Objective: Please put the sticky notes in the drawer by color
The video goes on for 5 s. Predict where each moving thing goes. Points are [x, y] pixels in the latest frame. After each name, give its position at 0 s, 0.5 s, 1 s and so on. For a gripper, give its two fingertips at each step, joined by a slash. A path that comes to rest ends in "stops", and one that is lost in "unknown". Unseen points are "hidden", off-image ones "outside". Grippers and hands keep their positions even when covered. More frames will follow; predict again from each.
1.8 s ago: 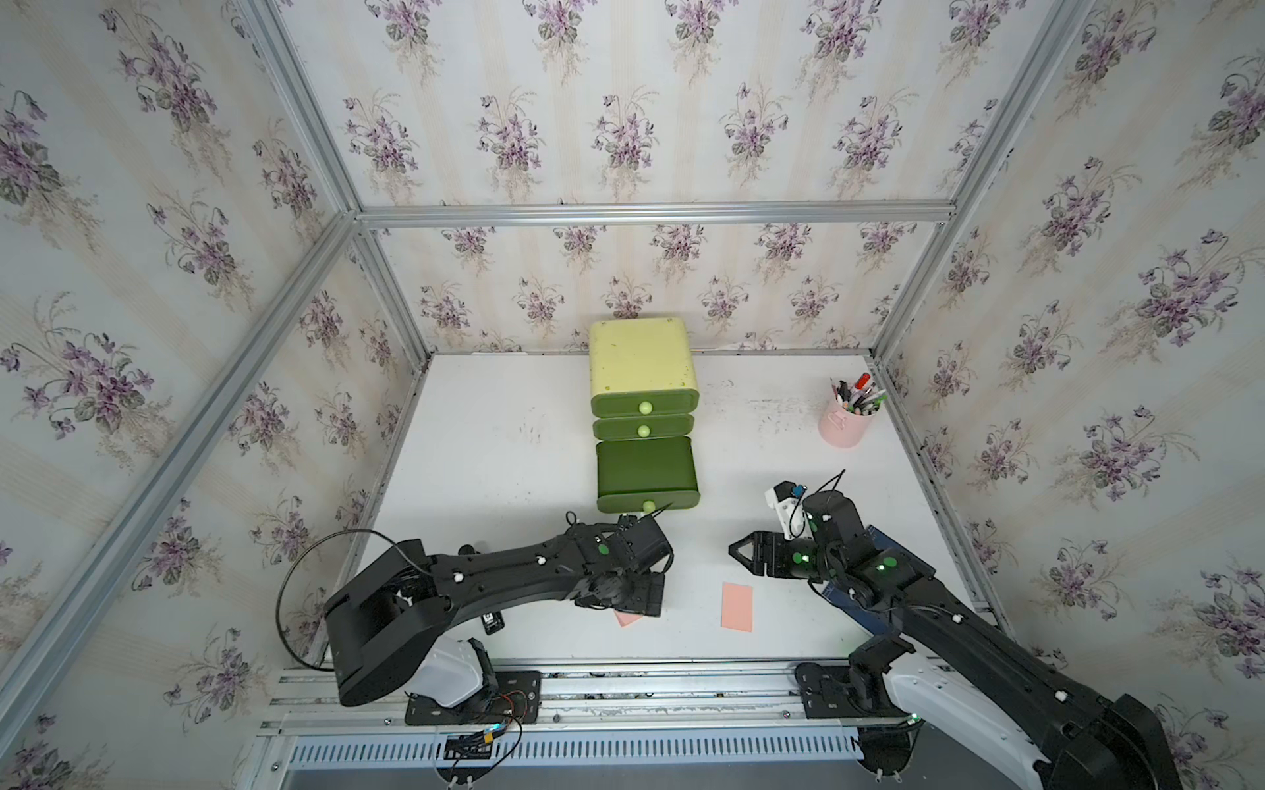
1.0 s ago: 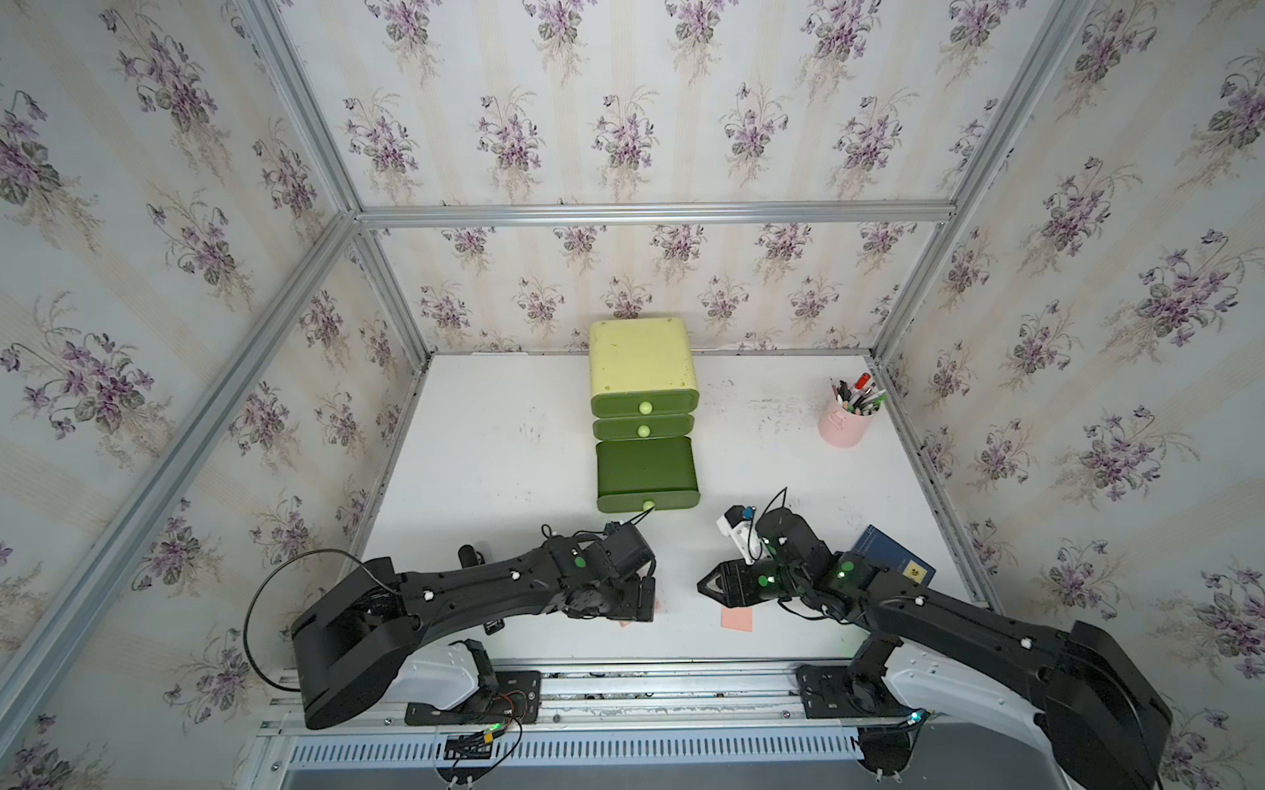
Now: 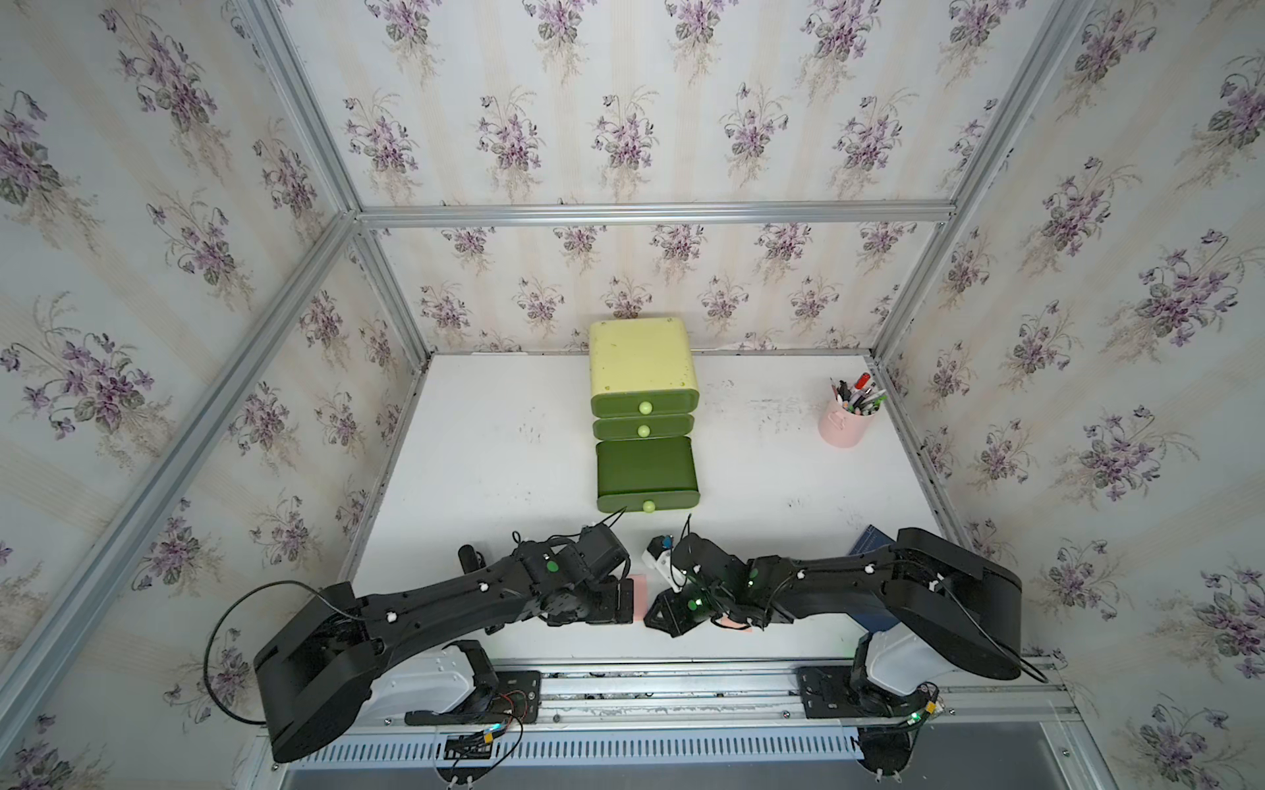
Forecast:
robot's left gripper: [580, 613]/[631, 611] [596, 598]/[648, 598] [595, 601]/[647, 608] [598, 608]/[642, 616] [607, 606]/[636, 611] [615, 546]/[645, 549] [612, 491]/[642, 494] [612, 479]/[642, 481] [609, 481]/[641, 483] [606, 480]/[646, 483] [606, 476]/[650, 477]
robot's right gripper: [646, 622]/[651, 619] [674, 600]/[684, 597] [701, 591]/[717, 588] [703, 593]/[720, 590] [701, 593]/[718, 590] [687, 573]/[709, 568] [700, 561]/[723, 558] [705, 565]/[729, 563] [706, 570]/[729, 568] [706, 571]/[730, 568] [714, 582]/[744, 583]

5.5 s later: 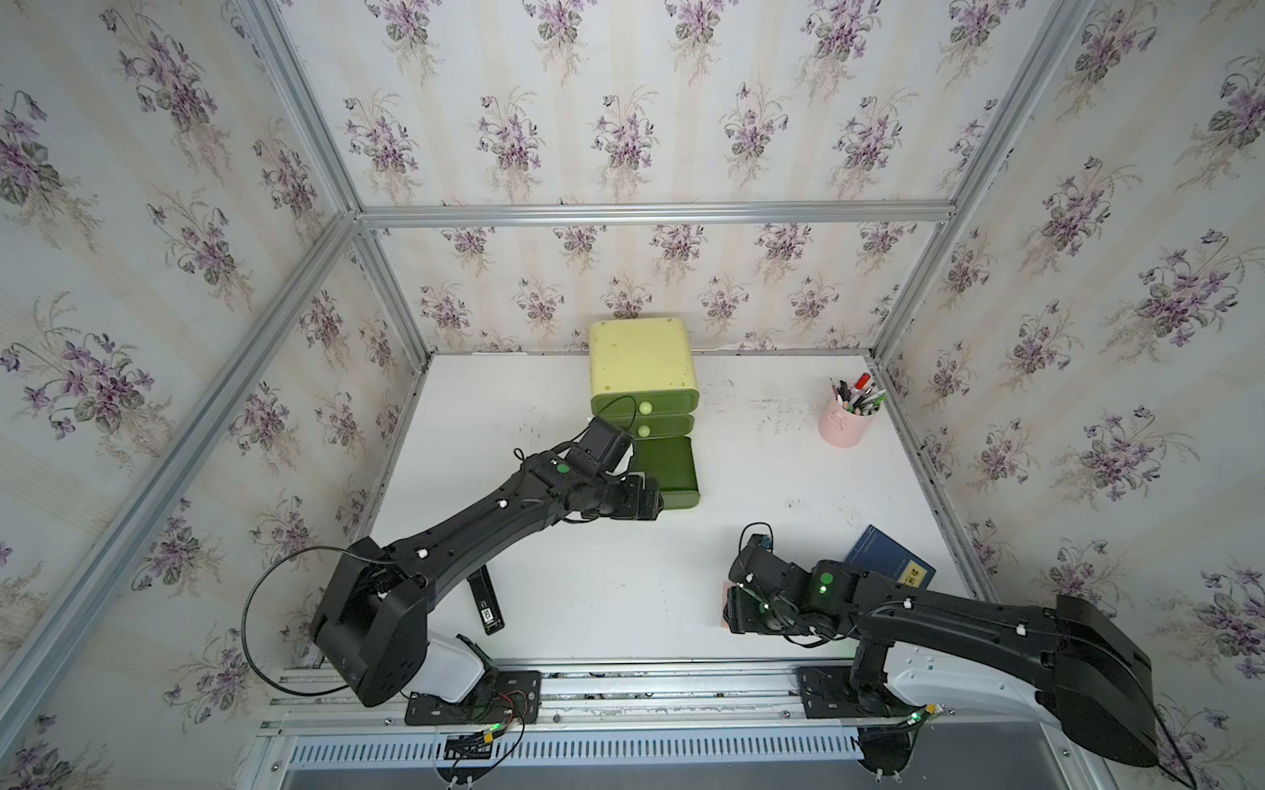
salmon pink sticky note pad: [737, 606] hidden hidden hidden hidden hidden hidden hidden [670, 482] hidden hidden
robot's left gripper: [617, 506]/[661, 505] [606, 520]/[651, 520] [599, 525]/[645, 525] [599, 526]/[645, 527] [595, 526]/[640, 525] [588, 529]/[634, 528] [587, 532]/[633, 531] [587, 532]/[633, 531] [584, 477]/[631, 475] [571, 379]/[608, 374] [583, 380]/[618, 376]
robot's right gripper: [726, 614]/[761, 616] [721, 614]/[753, 612] [726, 619]/[748, 615] [711, 593]/[732, 589] [686, 509]/[707, 504] [665, 481]/[685, 476] [661, 482]/[684, 477] [658, 484]/[687, 478] [660, 481]/[689, 475] [636, 544]/[656, 534] [622, 518]/[642, 504]

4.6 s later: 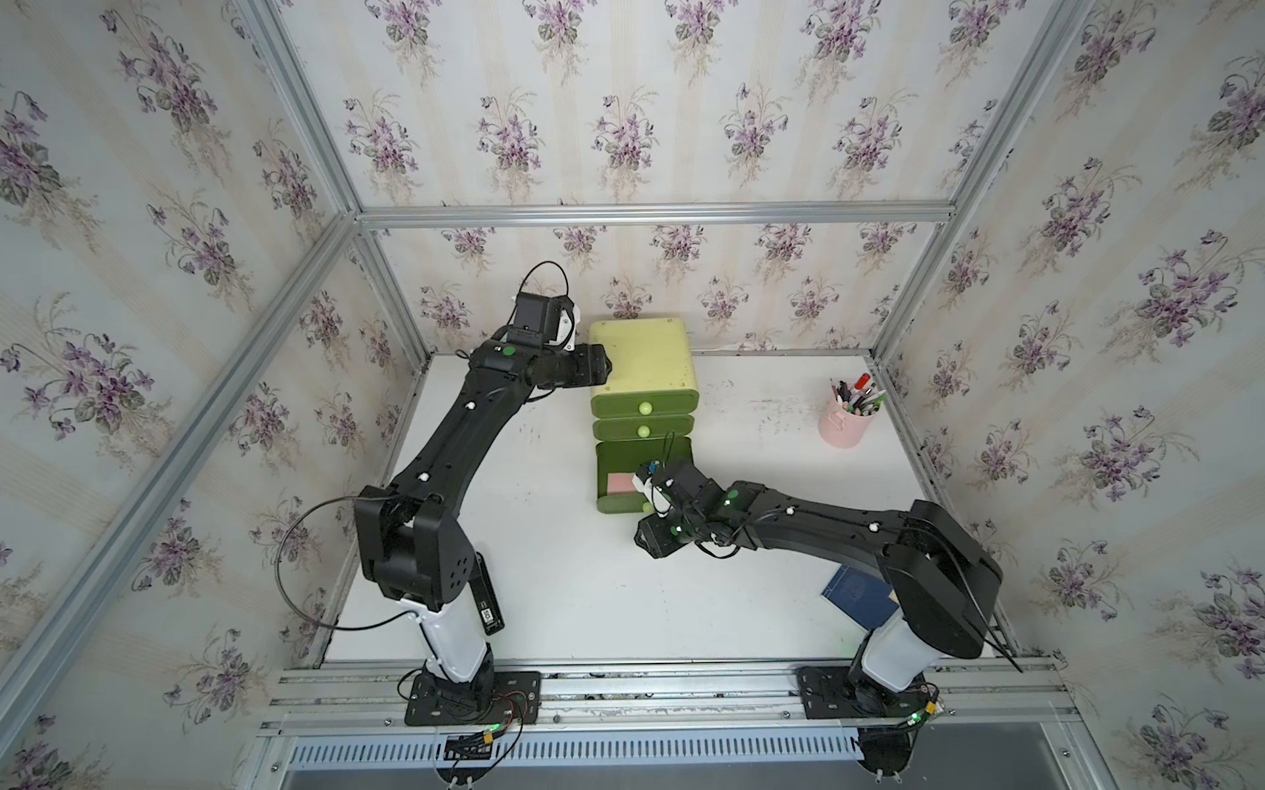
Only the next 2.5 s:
green drawer with round knob: [646, 474] [644, 468] [642, 444] stops
robot's left gripper: [575, 370]/[611, 366] [585, 381]/[620, 376] [585, 384]/[620, 379] [560, 387]/[606, 382] [477, 476]/[531, 478] [467, 475]/[516, 473]
robot's right gripper: [635, 541]/[655, 530] [620, 510]/[640, 496] [609, 474]/[629, 459] [616, 456]/[638, 440] [742, 459]/[792, 446] [797, 462]/[847, 464]

